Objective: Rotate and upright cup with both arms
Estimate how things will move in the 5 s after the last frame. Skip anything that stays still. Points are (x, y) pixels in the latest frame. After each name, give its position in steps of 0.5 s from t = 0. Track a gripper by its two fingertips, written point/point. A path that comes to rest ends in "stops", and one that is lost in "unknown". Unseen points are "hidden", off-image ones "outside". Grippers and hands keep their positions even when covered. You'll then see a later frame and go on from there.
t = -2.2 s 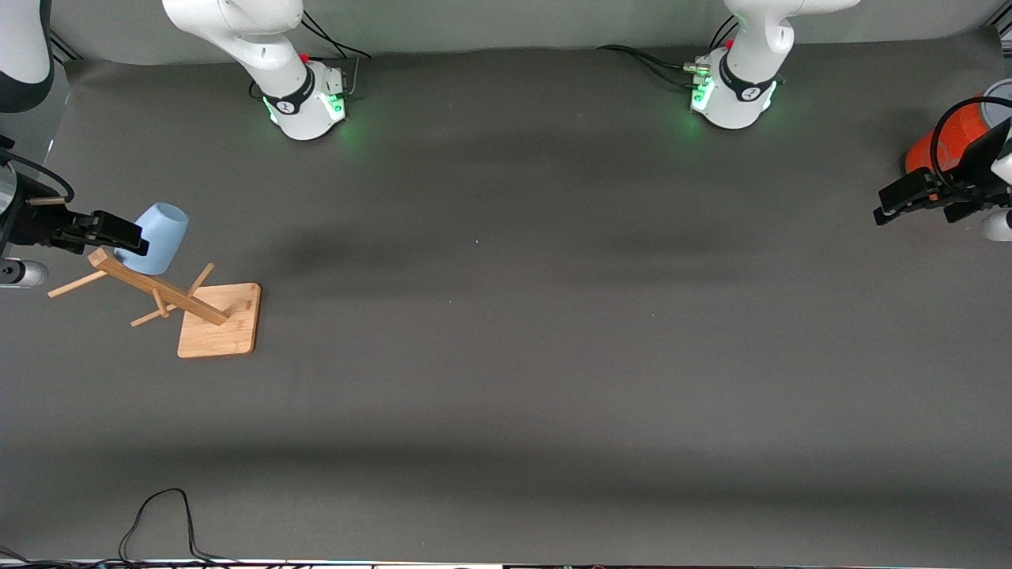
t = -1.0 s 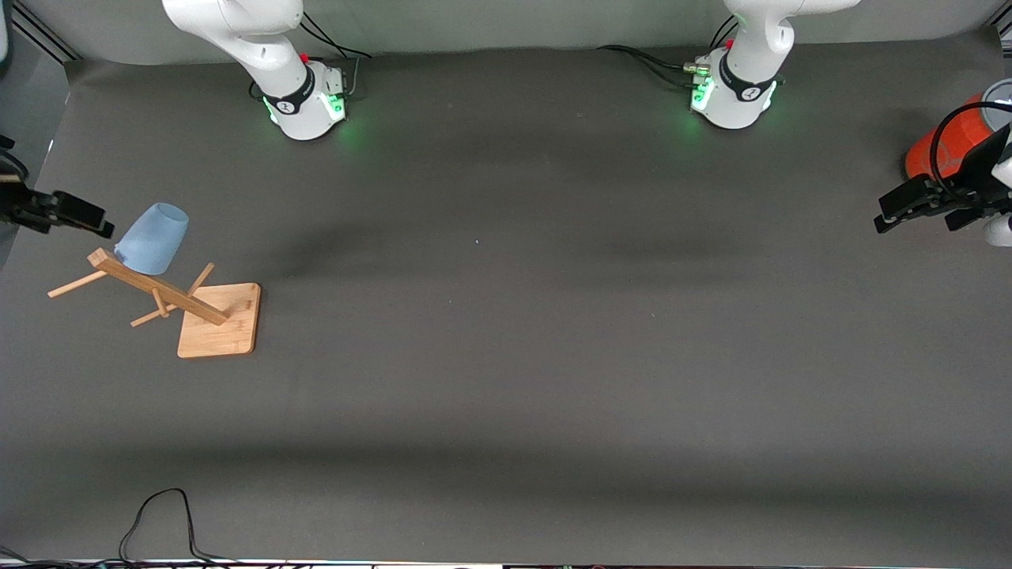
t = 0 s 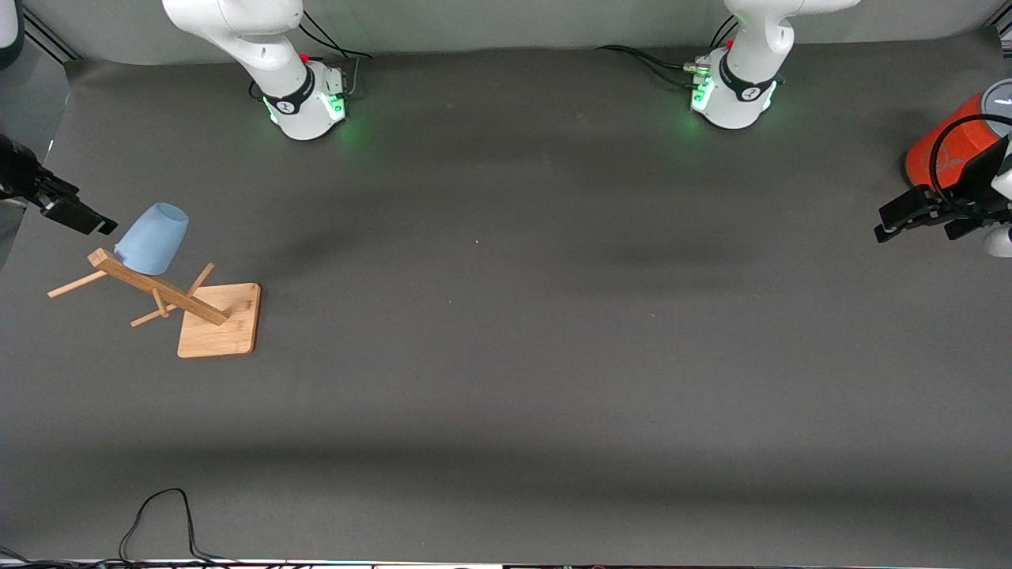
light blue cup: (153, 237) (153, 237) (153, 237) (154, 238) (175, 232) (238, 210) (301, 187) (378, 182) (485, 222) (540, 231) (551, 241)
robot's left gripper: (881, 236)/(947, 234) (883, 237)/(948, 234) (882, 237)/(947, 235) (878, 238)/(944, 235) (878, 237)/(943, 235) (891, 223)/(961, 220) stops
robot's right gripper: (78, 196)/(113, 229) (110, 216)/(141, 249) (136, 229)/(165, 260) (145, 233)/(170, 260) (145, 231)/(168, 257) (156, 198)/(178, 226) (242, 163)/(261, 197) (376, 170)/(386, 211) (480, 205)/(485, 244) (534, 215)/(536, 250) (543, 227)/(544, 258)

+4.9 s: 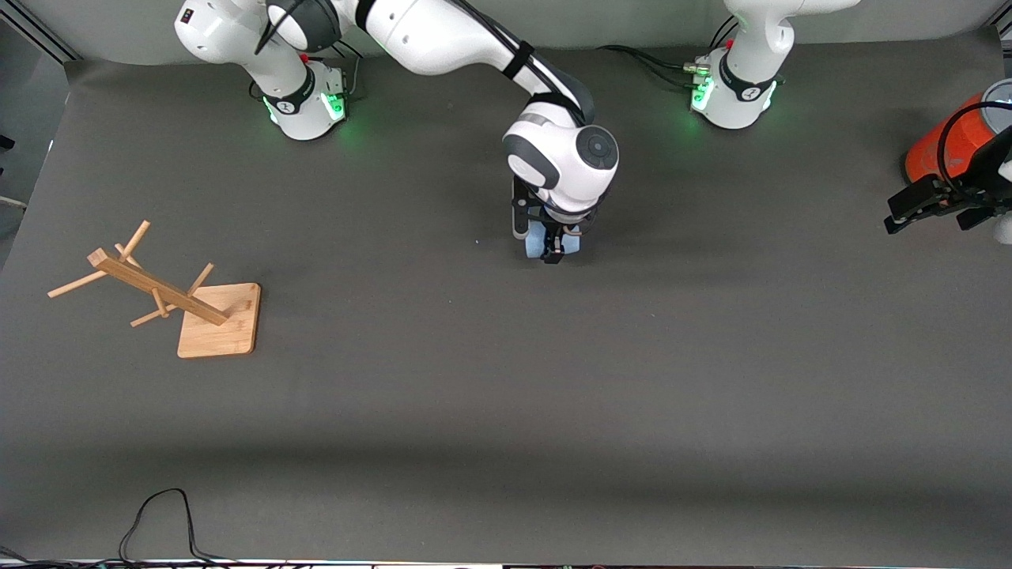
robot's left gripper: (891, 228)/(959, 224) (884, 228)/(952, 225) (882, 228)/(950, 225) (882, 228)/(950, 225) (873, 229)/(941, 224) (774, 226)/(837, 217) (635, 238)/(692, 224) (538, 252)/(583, 239) (518, 260)/(556, 248) (529, 256)/(562, 245) (548, 248)/(559, 245)
robot's right gripper: (543, 226)/(544, 257) (539, 232)/(540, 263) (538, 231)/(539, 267) (540, 231)/(541, 268) (522, 203)/(526, 245) (423, 180)/(440, 231) (254, 178)/(290, 227) (124, 201)/(172, 230) (92, 231)/(147, 242) (84, 248)/(143, 249) (80, 248)/(138, 248)

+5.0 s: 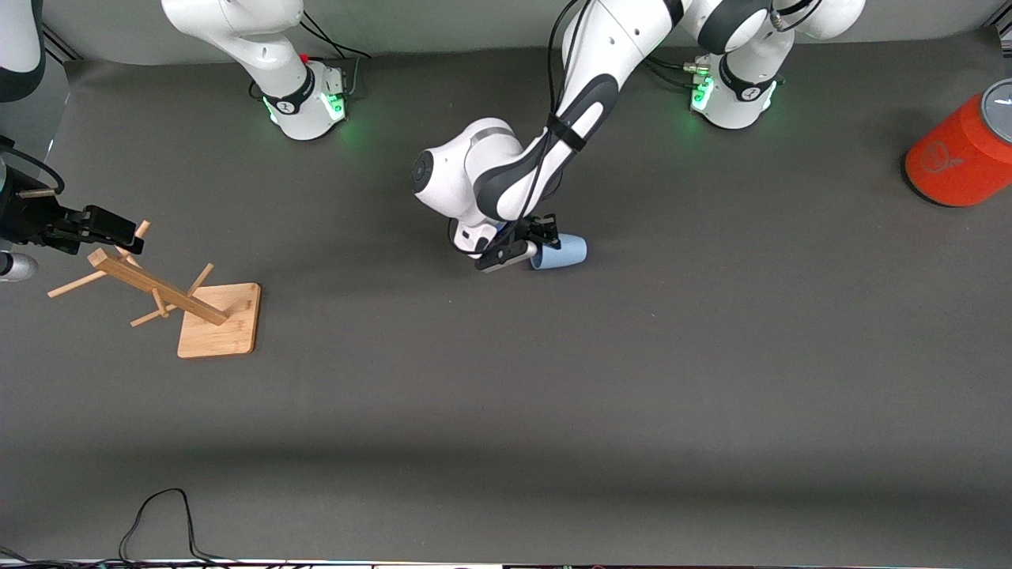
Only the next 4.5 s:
robot's left gripper: (550, 248)/(559, 245) (550, 253)/(554, 251) (563, 265)/(568, 262) (580, 263)/(584, 261) (568, 256)/(572, 255) (559, 251)/(563, 249) (551, 251)/(565, 247) (541, 249)/(583, 238) (594, 260)/(645, 254) (735, 260)/(798, 255)

